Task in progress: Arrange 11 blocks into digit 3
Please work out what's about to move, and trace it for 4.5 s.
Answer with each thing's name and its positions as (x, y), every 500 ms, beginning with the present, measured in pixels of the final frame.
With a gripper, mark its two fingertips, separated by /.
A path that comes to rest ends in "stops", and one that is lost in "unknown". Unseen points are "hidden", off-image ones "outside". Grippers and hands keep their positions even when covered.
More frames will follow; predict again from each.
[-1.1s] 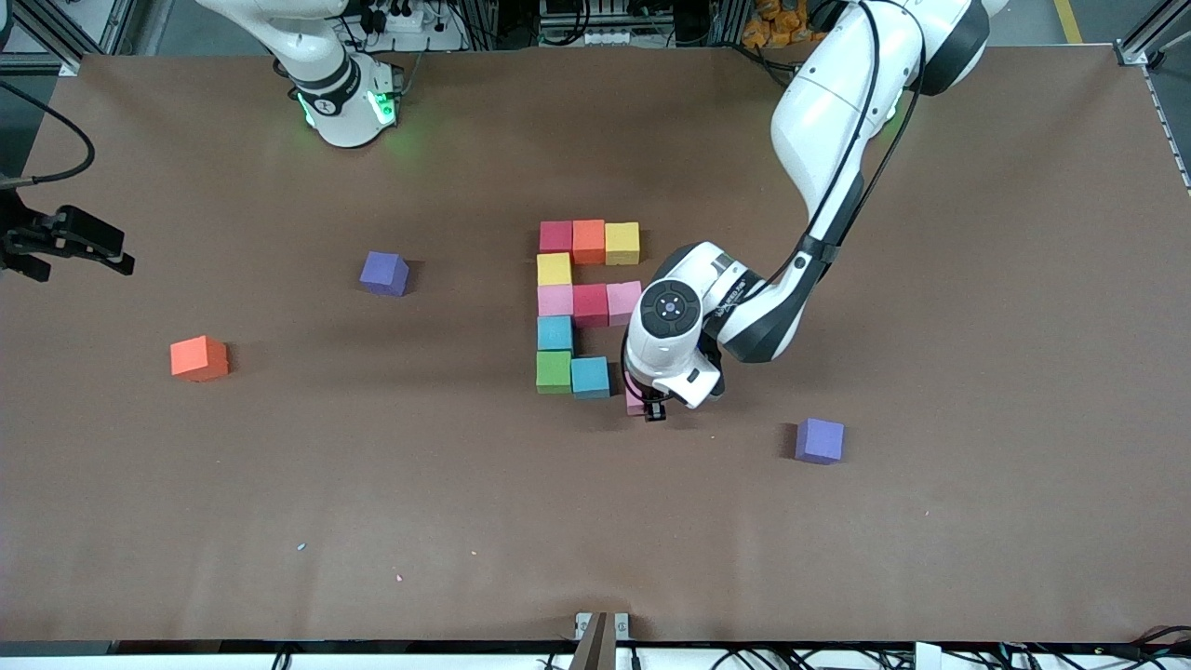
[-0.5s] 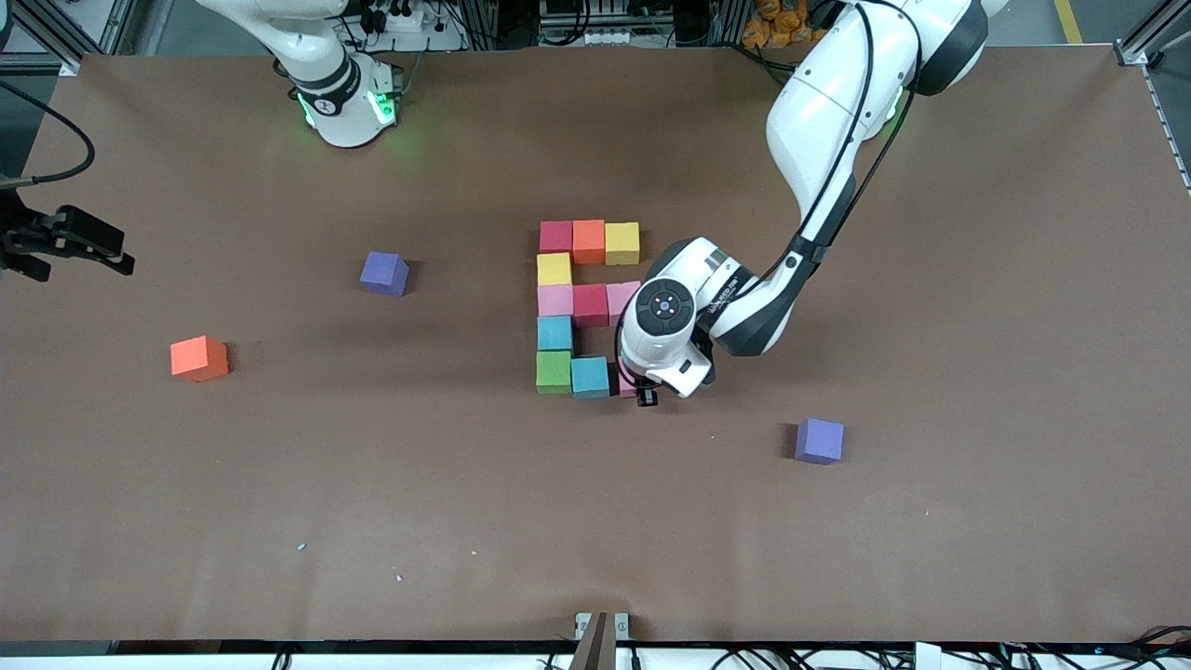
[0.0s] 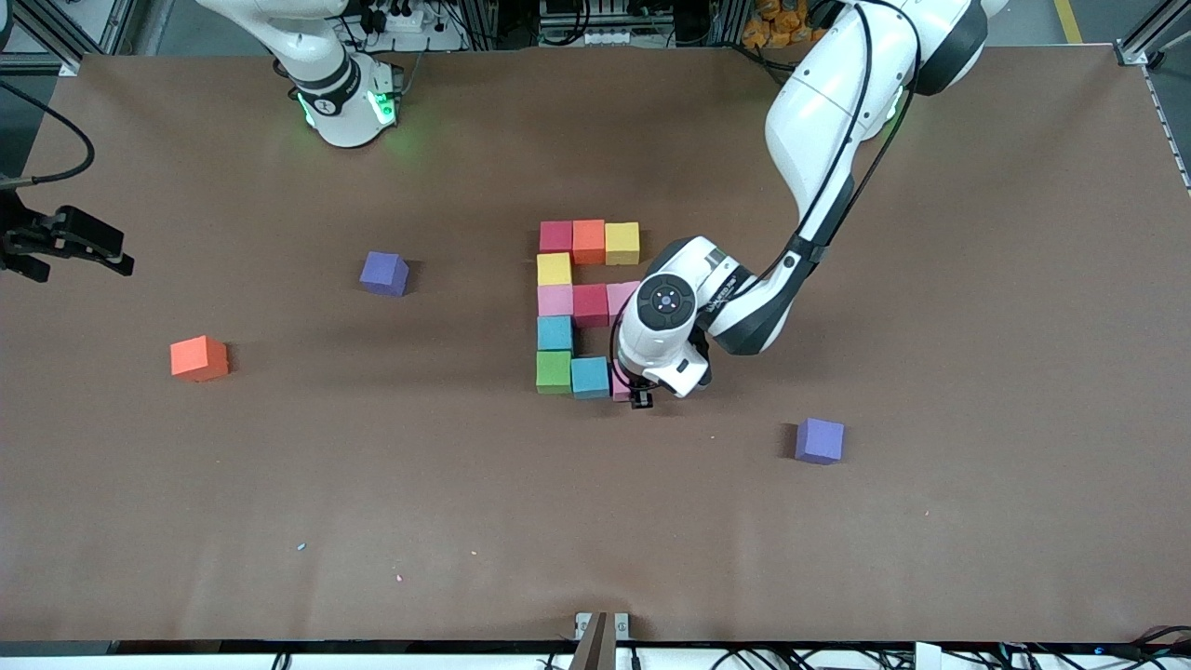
robot's left gripper: (635, 397)/(631, 368) (632, 397)/(628, 368) (630, 394)/(626, 365) (630, 394)/(626, 365) (621, 397)/(616, 351) (611, 401)/(606, 350) (659, 410)/(663, 354) (759, 423)/(786, 371) (924, 363)/(980, 329) (1047, 256)/(1125, 243)

